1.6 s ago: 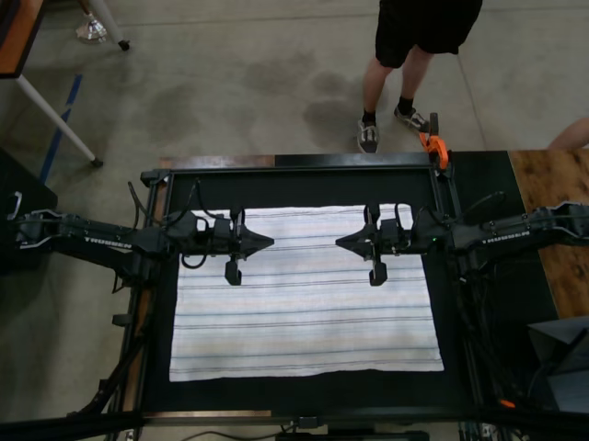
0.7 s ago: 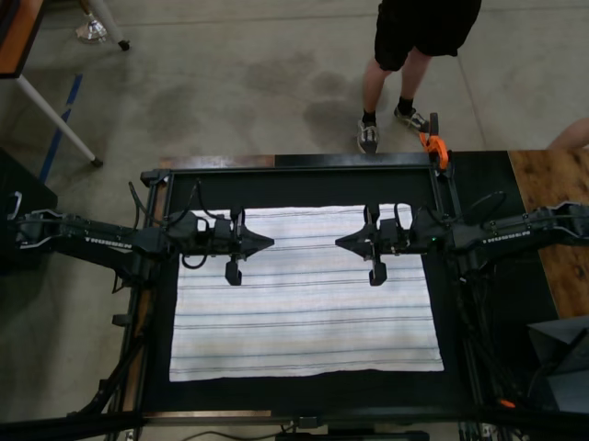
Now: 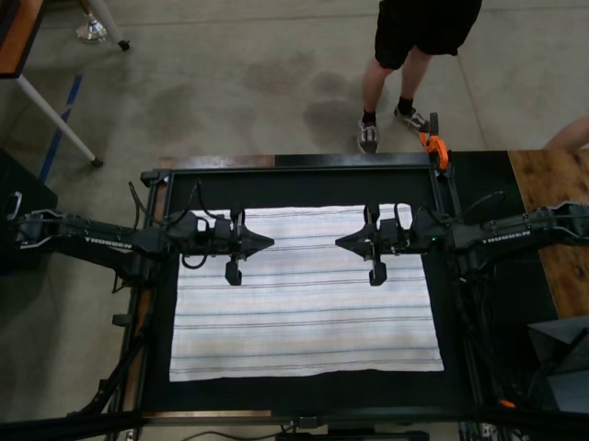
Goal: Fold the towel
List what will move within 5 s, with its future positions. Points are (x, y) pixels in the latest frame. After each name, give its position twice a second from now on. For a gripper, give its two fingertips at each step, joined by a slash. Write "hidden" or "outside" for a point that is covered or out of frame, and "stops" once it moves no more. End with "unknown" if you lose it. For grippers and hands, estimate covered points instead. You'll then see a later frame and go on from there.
left gripper: (274, 241)/(274, 243) (274, 241)/(274, 243) (274, 241)/(274, 243) (274, 241)/(274, 243) (274, 241)/(274, 243) (274, 241)/(274, 243) (274, 241)/(274, 243) (274, 241)/(274, 243) (274, 241)/(274, 243) (277, 242)/(277, 244) (292, 239)/(292, 242)

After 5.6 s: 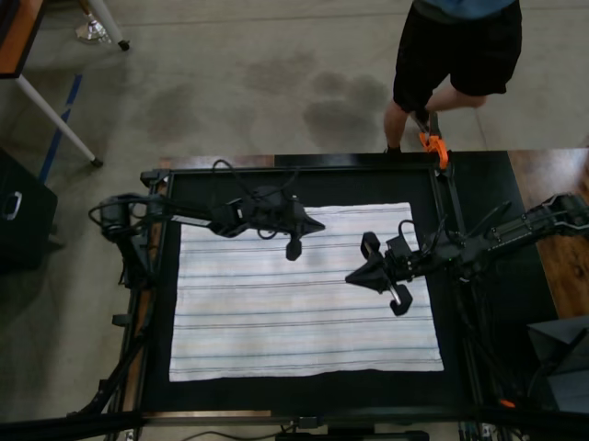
left gripper: (325, 226)/(325, 229) (357, 224)/(357, 226) (370, 219)/(370, 222) (366, 216)/(366, 218) (329, 209)/(329, 212) (271, 206)/(271, 209) (221, 209)/(221, 212) (197, 209)/(200, 215) (186, 205)/(193, 217) stops

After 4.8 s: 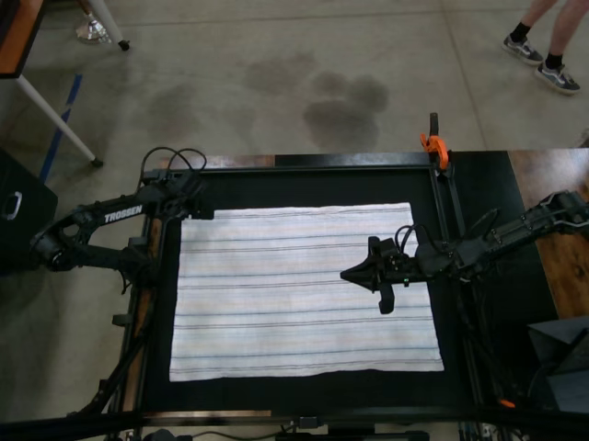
white striped towel: (302, 292) (302, 292) (302, 292) (302, 292) (302, 292) (303, 292) (305, 293) (309, 293) (315, 293) (322, 293) (330, 293)
left gripper: (184, 204)/(194, 218) (183, 206)/(193, 220) (185, 211)/(192, 221) (189, 215)/(192, 220) (193, 215)/(195, 218) (197, 213)/(199, 216) (207, 212)/(209, 215) (218, 211)/(220, 214) (240, 212)/(242, 215) (266, 214)/(268, 216) (300, 215)/(302, 218)

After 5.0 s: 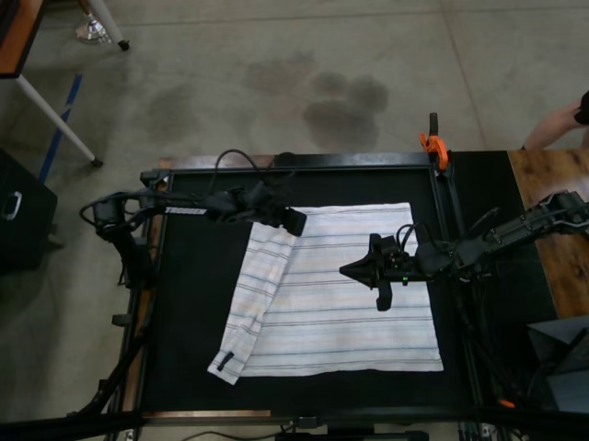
left gripper: (298, 215)/(300, 218) (331, 212)/(332, 215) (339, 207)/(340, 209) (338, 206)/(341, 209) (329, 207)/(339, 217) (320, 209)/(335, 224) (301, 211)/(311, 233) (283, 214)/(289, 240) (271, 216)/(275, 237) stops
right gripper: (340, 269)/(340, 272) (340, 268)/(340, 271) (340, 267)/(340, 270) (340, 267)/(340, 270) (340, 268)/(340, 271) (340, 268)/(340, 271) (346, 261)/(345, 264) (351, 253)/(350, 256) (360, 243)/(355, 246) (367, 238)/(356, 245) (368, 236)/(355, 243)

